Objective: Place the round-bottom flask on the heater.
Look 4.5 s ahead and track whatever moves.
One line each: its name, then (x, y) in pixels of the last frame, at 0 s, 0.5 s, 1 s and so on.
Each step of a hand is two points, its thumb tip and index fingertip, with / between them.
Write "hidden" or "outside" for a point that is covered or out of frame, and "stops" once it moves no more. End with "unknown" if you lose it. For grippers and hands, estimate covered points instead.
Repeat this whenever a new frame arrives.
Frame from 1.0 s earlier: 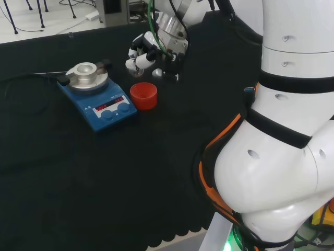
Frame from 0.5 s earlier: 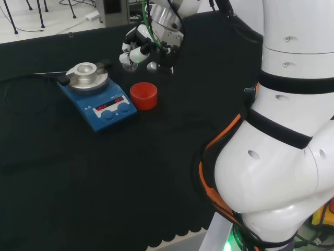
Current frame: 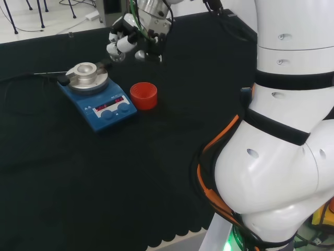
clear round-bottom flask: (117, 52) (99, 52) (81, 58) (79, 62) (79, 62) (81, 62) (83, 63) stops
five-fingered robot hand: (110, 49)/(114, 41) (92, 48)/(96, 40) (74, 54)/(77, 46) (71, 59)/(74, 51) (72, 59)/(74, 51) (74, 59)/(77, 52) (76, 59)/(79, 52) (77, 61)/(80, 53) (78, 61)/(81, 54) (75, 59)/(76, 44)

